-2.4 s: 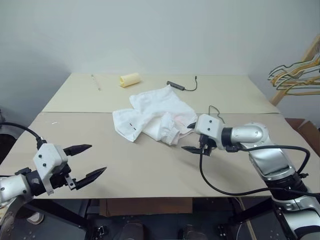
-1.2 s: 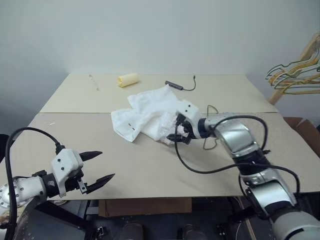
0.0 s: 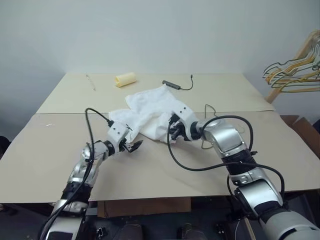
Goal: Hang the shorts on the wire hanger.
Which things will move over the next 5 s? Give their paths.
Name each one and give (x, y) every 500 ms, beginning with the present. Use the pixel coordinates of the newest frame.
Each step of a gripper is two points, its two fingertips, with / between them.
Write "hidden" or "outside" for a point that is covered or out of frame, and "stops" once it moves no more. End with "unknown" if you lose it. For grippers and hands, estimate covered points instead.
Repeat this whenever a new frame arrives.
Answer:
white shorts: (151, 113) (148, 114) (145, 118) (132, 143) (127, 151) (125, 153) (123, 154) (120, 156) stops
green wire hanger: (211, 127) (208, 126) (206, 125) (206, 125) (206, 125) (204, 125) (203, 124) (202, 124) (202, 124) (201, 124) (191, 107)
left gripper: (127, 130)/(143, 140) (122, 132)/(129, 137) (101, 145)/(102, 146) (84, 187)/(84, 189) (86, 191)/(83, 204) (93, 179)/(91, 201) (104, 164)/(105, 188) (115, 148)/(119, 174) (120, 134)/(127, 162) (125, 131)/(131, 160) (128, 114)/(133, 134)
right gripper: (169, 131)/(171, 128) (170, 130)/(172, 128) (171, 133)/(173, 132) (171, 152)/(172, 151) (176, 166)/(172, 160) (184, 166)/(179, 154) (191, 154)/(192, 142) (199, 142)/(205, 129) (188, 135)/(198, 124) (189, 135)/(193, 130) (187, 124)/(189, 122)

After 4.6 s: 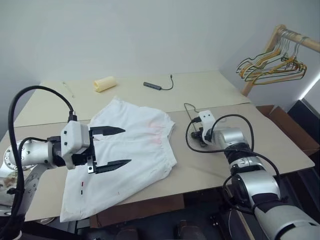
green wire hanger: (201, 124) (188, 101) (173, 73) (139, 70) (137, 72) (132, 71) (115, 59) (119, 58) (121, 59) (129, 59) (142, 49)
left gripper: (126, 130)/(131, 160) (129, 108)/(134, 126) (134, 80)/(135, 82) (130, 68)/(133, 70) (125, 73)/(127, 74) (123, 71)/(125, 71) (106, 67)/(107, 70) (110, 67)/(111, 69) (111, 68)/(113, 71) (118, 78)/(121, 83) (123, 103)/(132, 113)
right gripper: (190, 135)/(193, 132) (186, 121)/(187, 119) (179, 104)/(181, 102) (158, 107)/(159, 105) (156, 107)/(158, 106) (149, 119)/(161, 101) (182, 139)/(182, 125) (157, 139)/(156, 128) (154, 132)/(154, 121) (155, 126)/(155, 120) (159, 117)/(161, 116)

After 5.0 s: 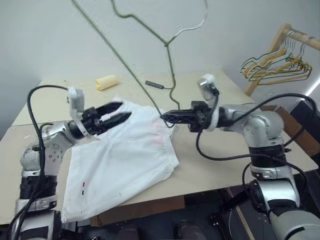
white shorts: (121, 156) (120, 156) (121, 156) (123, 155) (123, 155) (123, 154) (126, 154) (123, 154) (124, 154) (126, 153) (127, 152)
green wire hanger: (142, 49) (189, 119) (205, 149) (207, 147) (210, 149) (208, 149) (209, 146) (209, 151) (203, 151) (195, 144) (187, 137)
left gripper: (123, 103)/(132, 113) (118, 127)/(127, 144) (118, 135)/(126, 154) (118, 137)/(127, 155) (119, 137)/(127, 155) (119, 136)/(127, 155) (118, 137)/(127, 155) (119, 137)/(129, 155) (119, 137)/(129, 156) stops
right gripper: (159, 117)/(161, 116) (200, 157)/(201, 155) (215, 175)/(216, 173) (215, 172)/(216, 170) (218, 175)/(218, 173) (215, 174)/(216, 172) (217, 172)/(217, 170) (217, 176)/(218, 175) (214, 176)/(214, 175) (206, 170)/(207, 168) (199, 163)/(199, 161)

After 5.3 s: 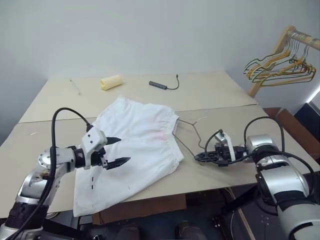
white shorts: (128, 151) (131, 149) (129, 151) (122, 156) (119, 158) (118, 158) (117, 158) (115, 159) (114, 159) (124, 155) (132, 154)
green wire hanger: (182, 133) (182, 119) (167, 115) (142, 120) (135, 119) (134, 120) (130, 118) (126, 115) (126, 113) (127, 111) (126, 114)
left gripper: (122, 140)/(131, 158) (122, 134)/(132, 152) (117, 118)/(124, 138) (107, 95)/(110, 119) (112, 109)/(115, 123) (113, 115)/(117, 124) (109, 115)/(112, 122) (106, 113)/(109, 120) (106, 112)/(108, 119) (104, 110)/(107, 117) (102, 112)/(106, 120)
right gripper: (194, 158)/(194, 157) (193, 147)/(194, 145) (186, 141)/(186, 140) (173, 140)/(173, 139) (167, 139)/(168, 137) (167, 140)/(167, 134) (176, 132)/(182, 121) (169, 141)/(178, 131) (160, 151)/(164, 147) (170, 141)/(171, 139) (180, 132)/(180, 131)

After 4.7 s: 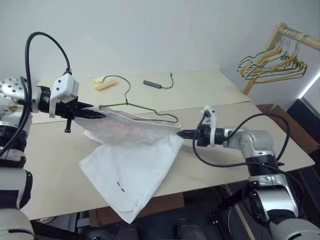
white shorts: (130, 152) (134, 154) (138, 155) (138, 154) (139, 150) (140, 147) (140, 147) (140, 148) (141, 148) (150, 145) (187, 141)
green wire hanger: (127, 109) (126, 115) (126, 114) (126, 116) (129, 117) (131, 115) (131, 117) (133, 117) (134, 115) (149, 112) (203, 112)
left gripper: (102, 109)/(106, 116) (102, 113)/(106, 121) (102, 114)/(105, 122) (102, 115)/(105, 123) (104, 116)/(106, 123) (106, 112)/(109, 119) (107, 114)/(109, 121) (109, 113)/(111, 121) (109, 111)/(111, 121) (110, 99)/(114, 119) (113, 87)/(120, 109)
right gripper: (177, 134)/(177, 133) (181, 132)/(182, 131) (184, 134)/(184, 132) (182, 133)/(182, 131) (174, 121)/(175, 119) (163, 121)/(164, 116) (159, 125)/(163, 111) (159, 129)/(161, 117) (156, 126)/(159, 121) (169, 125)/(172, 120) (215, 124)/(218, 120)

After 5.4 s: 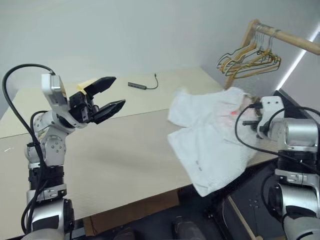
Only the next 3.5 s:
white shorts: (216, 137) (262, 124) (276, 122) (279, 124) (280, 126) (282, 127) (287, 132) (301, 150)
green wire hanger: (246, 112) (298, 96) hidden hidden hidden hidden hidden hidden
left gripper: (116, 77)/(126, 101) (120, 76)/(131, 101) (123, 77)/(133, 103) (124, 78)/(134, 105) (124, 79)/(134, 107) (122, 81)/(132, 108) (104, 94)/(116, 117) (87, 119)/(104, 138)
right gripper: (251, 123)/(254, 119) (297, 103)/(300, 100) outside outside outside outside (220, 64)/(255, 56) (178, 105)/(210, 87)

